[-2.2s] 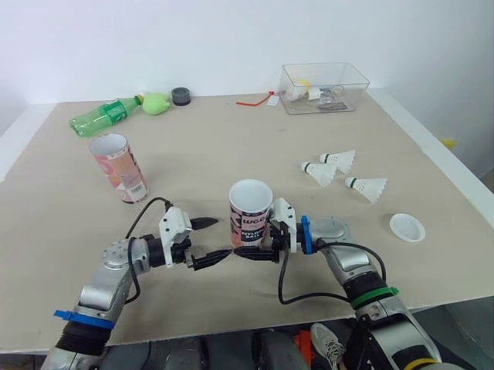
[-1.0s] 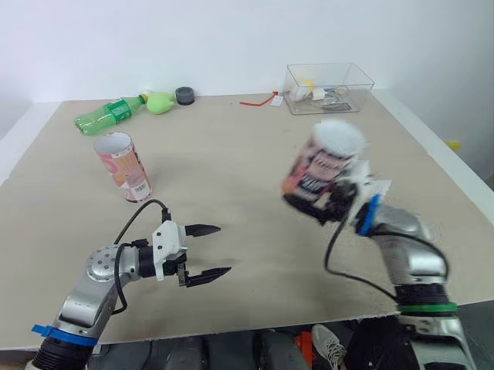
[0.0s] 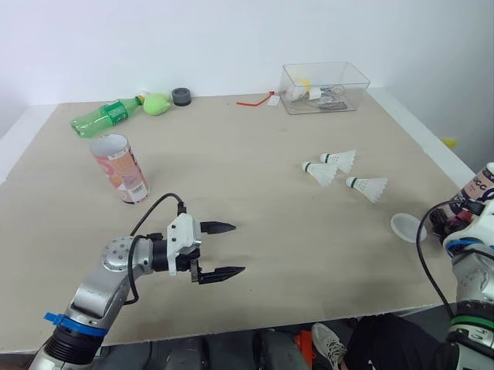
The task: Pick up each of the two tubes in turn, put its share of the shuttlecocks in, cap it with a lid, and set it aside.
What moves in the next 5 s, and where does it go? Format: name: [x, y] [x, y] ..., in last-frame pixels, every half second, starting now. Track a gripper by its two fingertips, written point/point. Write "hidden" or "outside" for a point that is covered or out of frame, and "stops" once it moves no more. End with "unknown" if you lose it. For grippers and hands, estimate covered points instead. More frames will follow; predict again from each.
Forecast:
pink and navy patterned tube: [474, 197] [472, 207] [465, 204] stops
pink and orange tube with barcode: [120, 169] [120, 169] [120, 169] [120, 169] [120, 169] [120, 169] [120, 169] [135, 167] [149, 166] [164, 164] [208, 184]
left gripper: [236, 227]/[246, 267] [241, 224]/[249, 264] [244, 226]/[252, 267] [228, 213]/[242, 247] [212, 200]/[231, 227] [161, 200]/[190, 214] [100, 203]/[140, 201] [118, 196]/[154, 198] [135, 189]/[168, 195] [152, 182]/[182, 192] [194, 198]/[208, 216]
right gripper: [455, 204]/[430, 212] [452, 212]/[428, 220] [448, 212]/[423, 224] [371, 204]/[353, 227] [294, 197]/[283, 230] [264, 190]/[257, 224] [245, 183]/[242, 217] [256, 179]/[250, 210] [267, 174]/[258, 204] [278, 169]/[266, 198] [310, 166]/[290, 182]

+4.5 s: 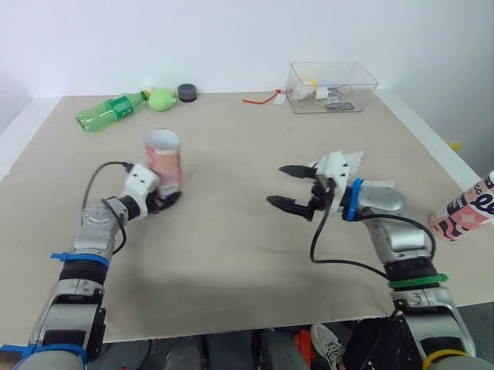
pink and orange tube with barcode: [164, 164] [208, 184] [239, 198] [242, 199] [242, 195] [241, 192] [241, 192] [240, 192] [240, 192] stops
white shuttlecock: [320, 173] [320, 173] [321, 172] [323, 165] [318, 141] [306, 128] [268, 153] hidden hidden hidden hidden
left gripper: [152, 182]/[182, 192] [194, 198]/[208, 216] [222, 209]/[226, 232] [225, 209]/[229, 233] [226, 206]/[230, 229] [228, 203]/[232, 226] [228, 204]/[231, 226] [227, 204]/[231, 227] [226, 204]/[230, 227] stops
right gripper: [278, 169]/[266, 198] [310, 166]/[290, 182] [327, 164]/[307, 171] [317, 161]/[308, 165] [317, 143]/[309, 148] [309, 134]/[302, 141] [284, 157]/[276, 168] [332, 162]/[315, 169] [380, 166]/[353, 171] [385, 173]/[363, 177] [364, 178]/[355, 180]

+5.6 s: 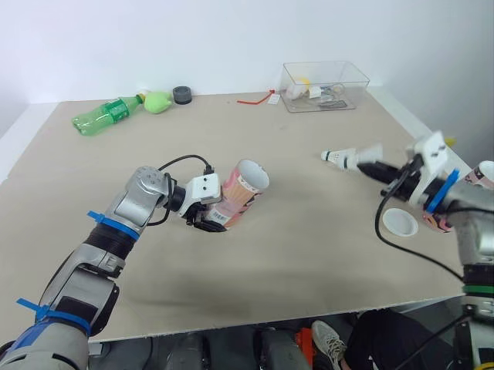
white shuttlecock: [362, 158] [268, 146] [265, 155] [256, 168] hidden hidden hidden hidden hidden hidden hidden
white shuttlecock: [340, 160] hidden hidden hidden [340, 160] [340, 160] [340, 160] [340, 160] [341, 160] [345, 157] [328, 105]
right gripper: [364, 162]/[357, 165] [275, 150]/[266, 160] [273, 159]/[265, 169] [261, 167]/[258, 177] [272, 138]/[269, 164] [313, 129]/[299, 154] [347, 151]/[324, 158] [345, 153]/[328, 157] [342, 154]/[327, 161] [337, 159]/[332, 166] [330, 113]/[324, 116]

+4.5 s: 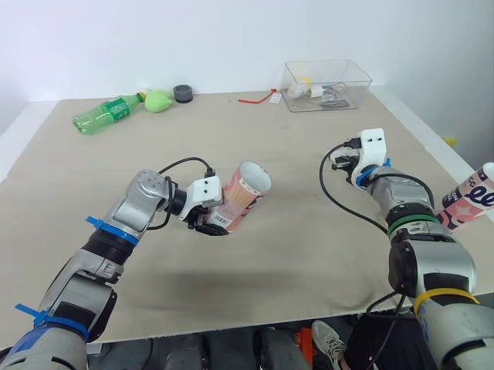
pink and orange tube with barcode: [239, 197] [239, 197] [241, 197] [242, 197] [242, 197] [243, 200] [245, 203] [245, 203] [250, 201] [257, 202] [260, 210]
white shuttlecock: [345, 157] [328, 105] [277, 141] [261, 166] [253, 183] [252, 186] hidden hidden [257, 187] [260, 185] [262, 192]
left gripper: [225, 210]/[229, 234] [225, 210]/[229, 234] [228, 210]/[232, 234] [228, 210]/[232, 234] [228, 211]/[232, 234] [228, 214]/[232, 237] [231, 216]/[235, 240] [231, 216]/[234, 240] [239, 214]/[245, 237] [251, 214]/[262, 236] [254, 220]/[268, 243]
right gripper: [337, 159]/[332, 166] [330, 113]/[324, 116] [290, 144]/[282, 154] [275, 161]/[273, 178] [266, 159]/[271, 179] [259, 163]/[262, 173] [238, 199]/[241, 203] [245, 186]/[248, 191] [292, 154]/[293, 159] [345, 175]/[338, 185] [388, 198]/[371, 220]

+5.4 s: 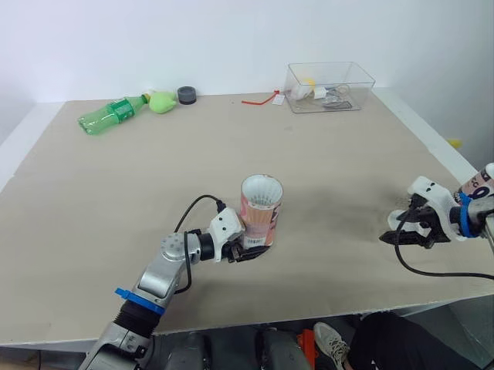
pink and orange tube with barcode: [260, 212] [262, 218] [261, 212] [260, 205] [259, 200] stops
white shuttlecock: [262, 194] [264, 203] [263, 195] [262, 187] [261, 181] hidden hidden hidden hidden hidden hidden
round white plastic lid: [405, 224] [402, 223] [375, 189] [348, 155] [321, 131] [294, 153] [268, 174] [259, 177] stops
left gripper: [255, 224]/[270, 247] [256, 227]/[268, 251] [255, 221]/[268, 244] [254, 215]/[268, 237] [252, 211]/[269, 232] [253, 212]/[268, 234] [253, 213]/[268, 236] [251, 213]/[266, 235] stops
right gripper: [396, 217]/[379, 238] [395, 224]/[385, 240] [372, 194]/[365, 206] [349, 163]/[345, 172] [326, 143]/[325, 149] [303, 163]/[304, 169] [280, 184]/[283, 189] [272, 186]/[275, 192] [262, 183]/[272, 197] [254, 180]/[262, 192] [248, 178]/[250, 184]

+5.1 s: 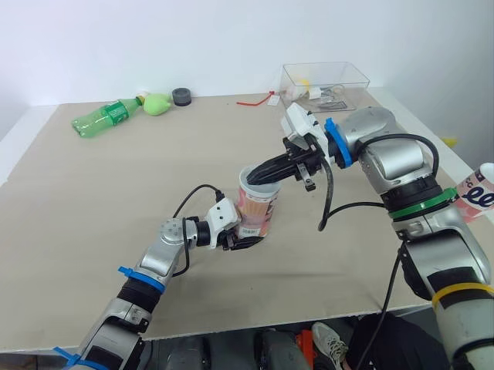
pink and orange tube with barcode: [256, 202] [254, 203] [252, 204] [251, 205] [250, 206] [249, 207] [247, 213] [244, 216] [239, 218] [237, 219] [228, 221]
round white plastic lid: [259, 180] [257, 182] [255, 183] [253, 184] [251, 186] [251, 186] [248, 193] [245, 196] [239, 199] [237, 200] [227, 203]
left gripper: [249, 215]/[264, 237] [247, 215]/[262, 237] [246, 216]/[260, 237] [244, 217]/[260, 238] [243, 218]/[259, 240] [244, 218]/[260, 240] [239, 219]/[254, 249] [226, 223]/[236, 255] [220, 225]/[230, 257] [214, 229]/[226, 260] [209, 230]/[223, 260]
right gripper: [246, 178]/[248, 183] [245, 180]/[247, 184] [243, 182]/[244, 186] [239, 184]/[241, 189] [235, 187]/[238, 191] [275, 137]/[275, 153] [295, 186]/[288, 214] [266, 220]/[262, 252] [250, 223]/[244, 256] [243, 221]/[233, 254] [235, 224]/[225, 258]

